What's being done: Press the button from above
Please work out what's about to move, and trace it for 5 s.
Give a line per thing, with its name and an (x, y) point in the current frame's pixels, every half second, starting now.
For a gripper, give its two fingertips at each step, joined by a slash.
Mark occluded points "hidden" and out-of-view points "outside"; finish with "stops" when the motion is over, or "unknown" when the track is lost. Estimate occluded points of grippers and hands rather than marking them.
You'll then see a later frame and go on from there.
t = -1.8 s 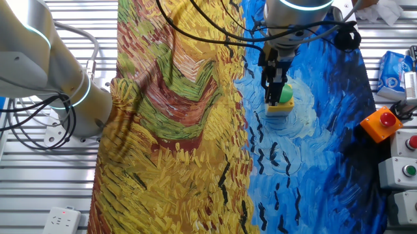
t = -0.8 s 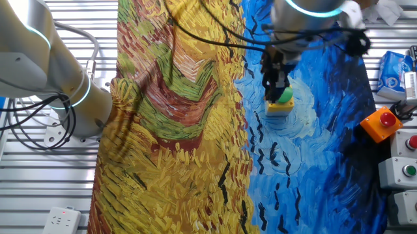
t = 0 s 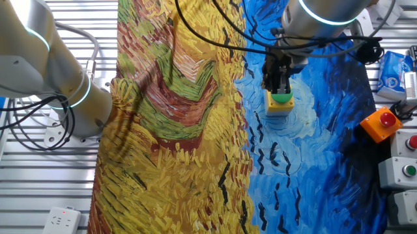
gripper: (265, 86)/(265, 87) (265, 87)/(265, 87) (265, 87)/(265, 87) (265, 87)/(265, 87) (265, 87)/(265, 87) (265, 87)/(265, 87) (265, 87)/(265, 87) (279, 85)/(279, 85) (282, 82)/(282, 82) (275, 82)/(275, 82) (272, 82)/(272, 82)

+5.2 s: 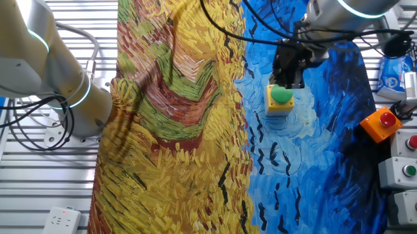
gripper: (273, 82)/(273, 82) (274, 81)/(274, 81) (279, 76)/(279, 76) (278, 67)/(278, 67) (276, 73)/(276, 73) (275, 77)/(275, 77) (275, 81)/(275, 81) (274, 86)/(274, 86) (273, 90)/(273, 90) (280, 86)/(280, 86) (281, 88)/(281, 88)

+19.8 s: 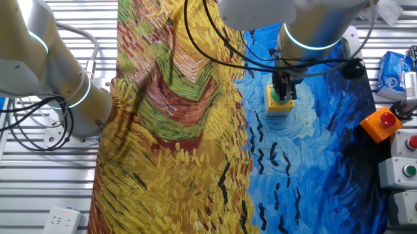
yellow box with green button: (280, 99) (280, 99) (280, 99) (281, 99) (287, 98) (292, 98) stops
gripper: (278, 91)/(278, 91) (277, 92)/(277, 92) (277, 92)/(277, 92) (277, 93)/(277, 93) (271, 94)/(271, 94) (280, 94)/(280, 94) (290, 70)/(290, 70) (290, 66)/(290, 66) (291, 68)/(291, 68) (289, 69)/(289, 69) (287, 69)/(287, 69)

